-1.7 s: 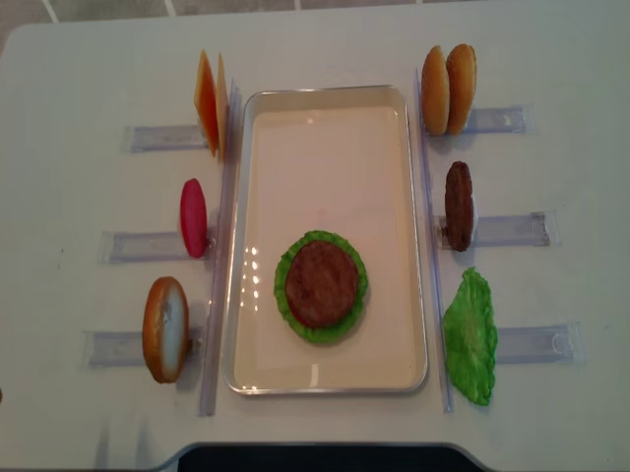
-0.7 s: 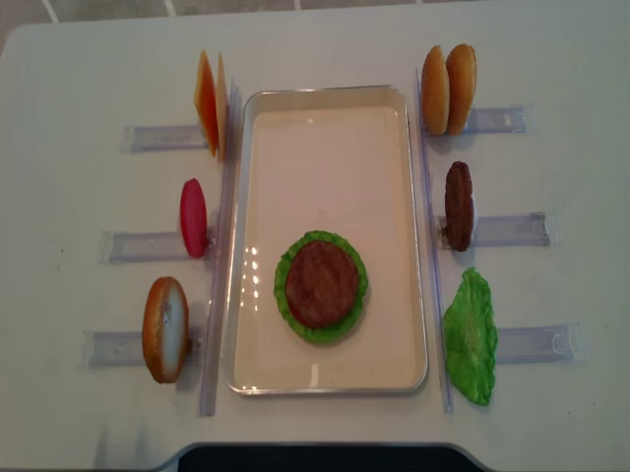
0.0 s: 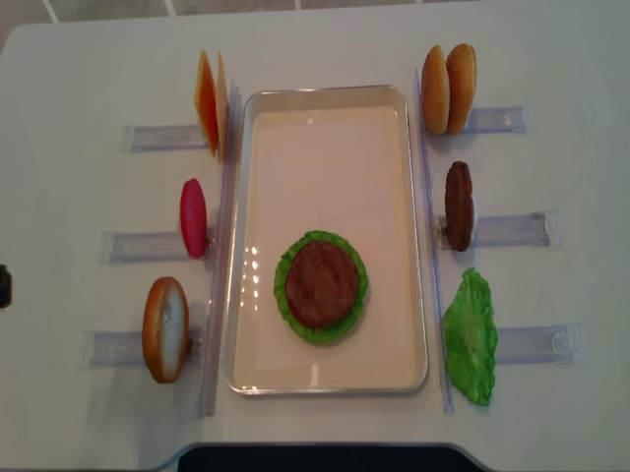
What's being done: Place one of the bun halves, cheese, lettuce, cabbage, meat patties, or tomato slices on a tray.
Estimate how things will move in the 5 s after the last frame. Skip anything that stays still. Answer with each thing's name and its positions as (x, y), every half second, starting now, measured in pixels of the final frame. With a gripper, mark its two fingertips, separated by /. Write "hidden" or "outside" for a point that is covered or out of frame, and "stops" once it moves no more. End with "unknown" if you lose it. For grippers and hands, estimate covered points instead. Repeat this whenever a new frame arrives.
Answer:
black robot gripper: outside outside (8, 165)/(54, 163) (26, 158)/(71, 155) (37, 146)/(80, 142) (83, 77)/(119, 71) (131, 57)/(165, 51) (164, 57)/(198, 53) (186, 58)/(220, 55) (208, 59)/(242, 58) (208, 61)/(242, 60)

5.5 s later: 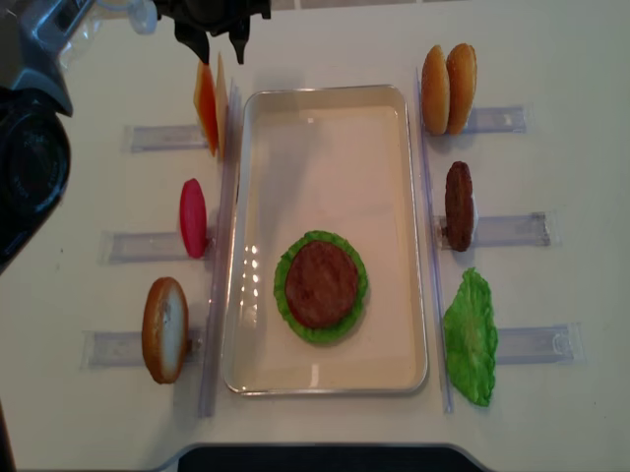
orange cheese slice: (222, 106) (222, 106) (222, 106) (222, 106) (222, 107) (225, 105) (247, 81) (277, 44) (300, 61) (311, 125) (318, 198)
black robot gripper: (208, 65)/(241, 64) (209, 74)/(241, 74) (211, 83)/(243, 85) (213, 92)/(244, 96) (218, 97)/(239, 101) (225, 92)/(234, 95) (243, 64)/(253, 67) (270, 23)/(278, 25) (293, 39)/(302, 37) (304, 106)/(312, 102) (309, 180)/(317, 176)

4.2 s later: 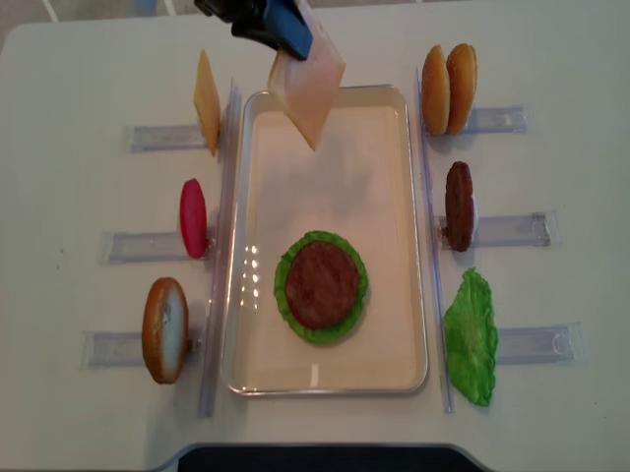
orange cheese slice: (307, 76) (313, 148) (320, 221) (324, 280) (322, 284) stops
black robot gripper: (300, 55)/(309, 51) (306, 130)/(314, 125) (311, 204)/(319, 199) (315, 264)/(322, 259) (313, 268)/(321, 264) (312, 270)/(319, 265) (306, 265)/(318, 257) (300, 255)/(316, 246) (282, 202)/(297, 195) (218, 166)/(234, 163) (127, 188)/(144, 188)

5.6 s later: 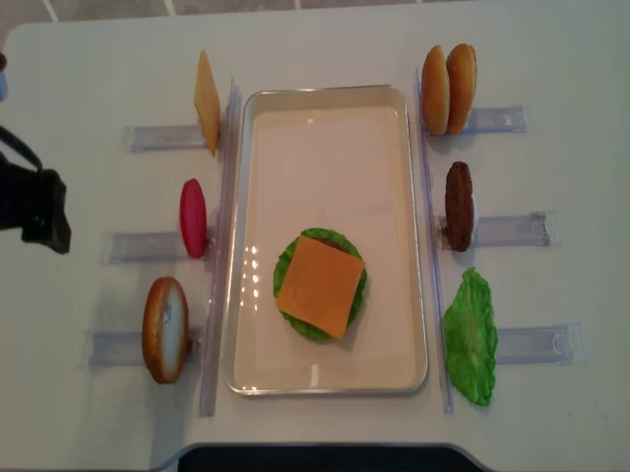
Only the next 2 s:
black robot gripper: (47, 248)/(67, 250) (47, 365)/(74, 348) (24, 393)/(51, 364) (9, 399)/(32, 368) (0, 403)/(21, 371)

